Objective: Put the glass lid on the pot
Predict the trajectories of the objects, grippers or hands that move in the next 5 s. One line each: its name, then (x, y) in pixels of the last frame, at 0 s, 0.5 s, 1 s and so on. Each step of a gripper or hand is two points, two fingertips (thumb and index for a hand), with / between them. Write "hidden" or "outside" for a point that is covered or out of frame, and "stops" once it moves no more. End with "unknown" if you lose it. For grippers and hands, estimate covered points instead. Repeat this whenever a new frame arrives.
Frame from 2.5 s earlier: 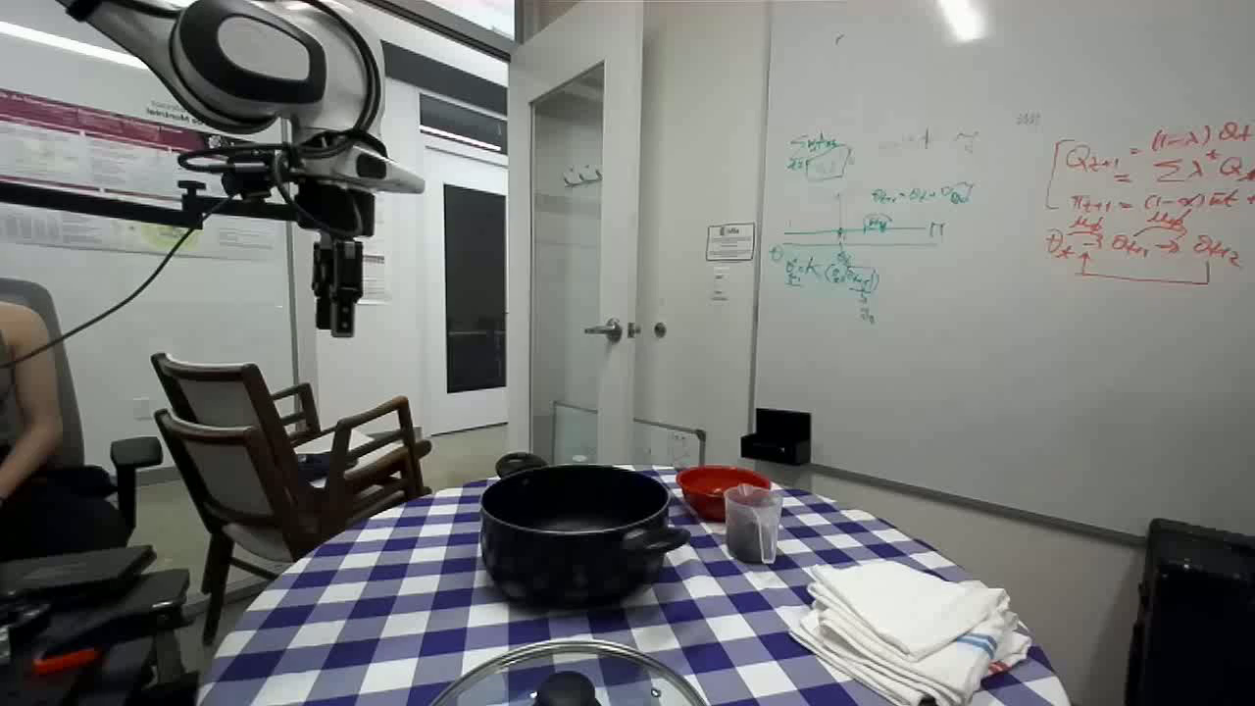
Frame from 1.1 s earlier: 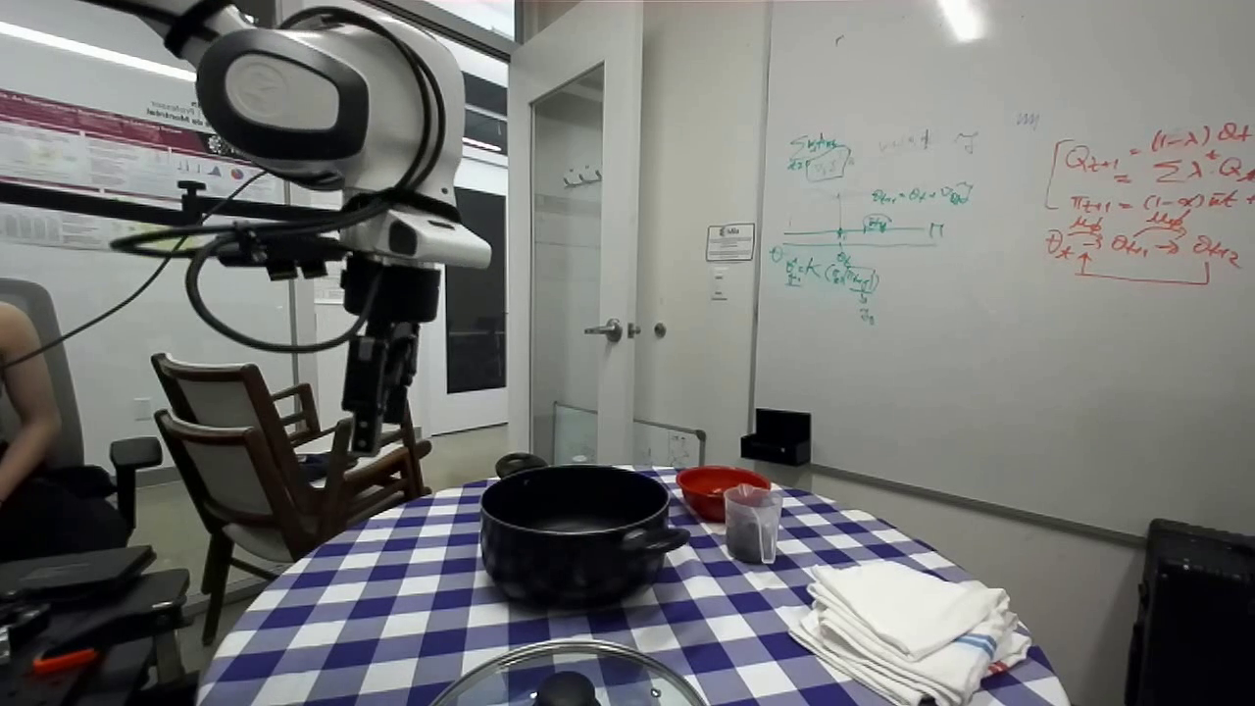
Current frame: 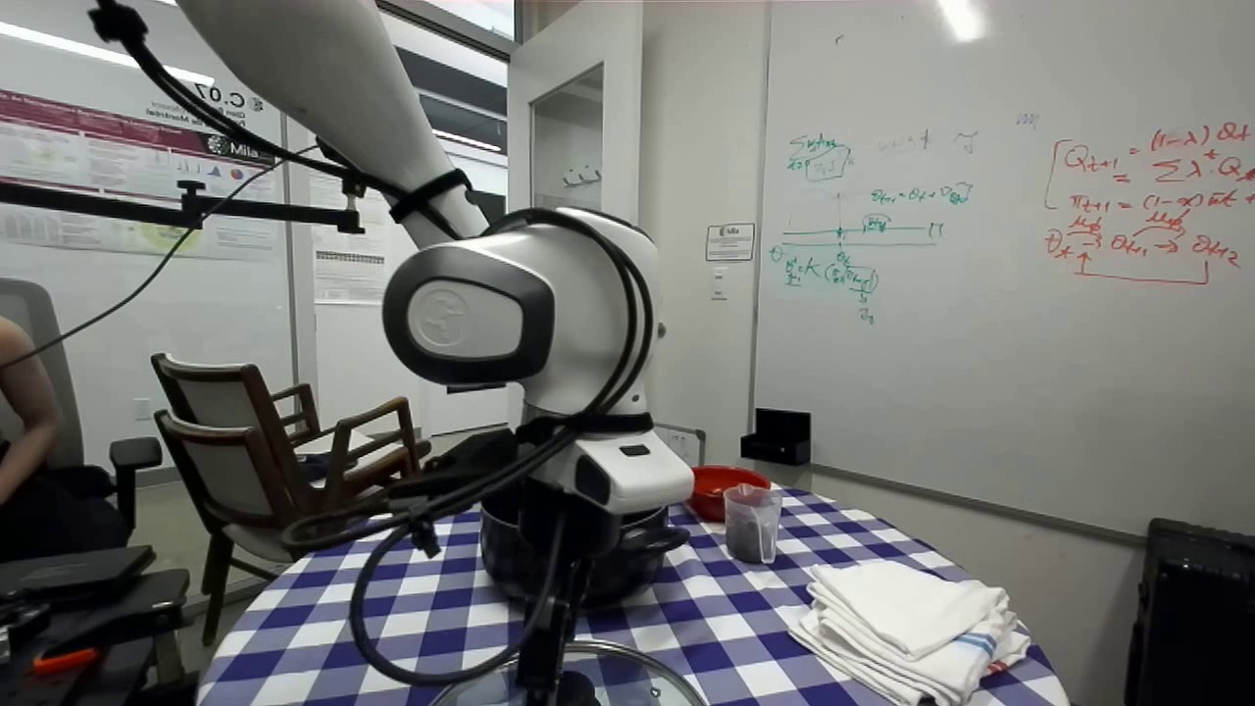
glass lid with black knob: (569, 702) (569, 702) (569, 702) (567, 702) (547, 702) (520, 694) (499, 589) (537, 411) (556, 422) (561, 448) (564, 465)
white cup: hidden hidden hidden hidden hidden hidden (14, 365) (75, 394) (76, 424) (72, 434) (71, 441)
human hand: outside outside outside outside outside outside (12, 362)/(35, 370) (71, 386)/(106, 383) (69, 417)/(104, 418) (65, 427)/(101, 429) (63, 434)/(101, 435)
gripper: outside/(559, 646) outside/(594, 674) outside/(575, 672) outside/(567, 678) outside/(561, 692) outside/(524, 693) (504, 536)/(515, 523) (542, 382)/(537, 385) (556, 392)/(550, 393) (563, 433)/(557, 429) (566, 442)/(561, 437)

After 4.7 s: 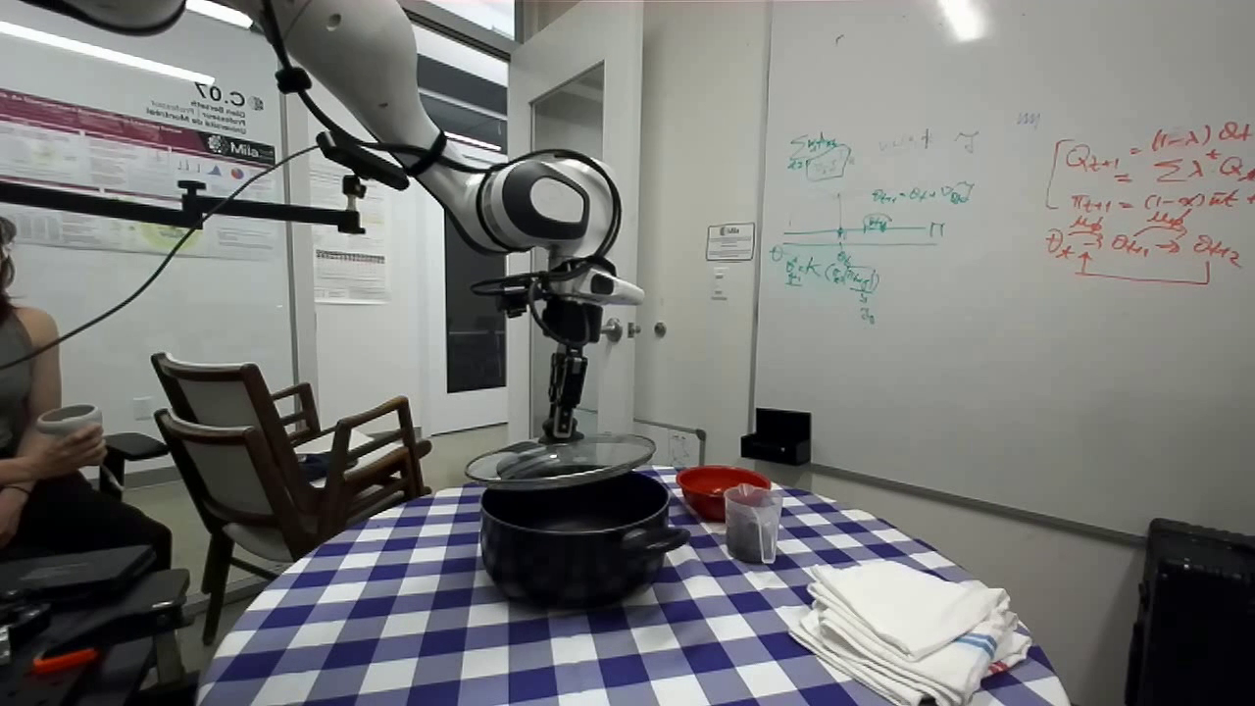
glass lid with black knob: (561, 459) (567, 467) (569, 474) (577, 478) stops
white cup: (71, 435) (72, 443) (75, 448) (74, 451) (64, 450) (56, 450) stops
human hand: (63, 428)/(100, 429) (64, 436)/(101, 437) (66, 442)/(104, 441) (65, 445)/(104, 441) (56, 444)/(95, 441) (48, 444)/(87, 442) stops
gripper: (562, 438)/(557, 433) (568, 445)/(563, 440) (568, 452)/(564, 446) (578, 457)/(573, 451) stops

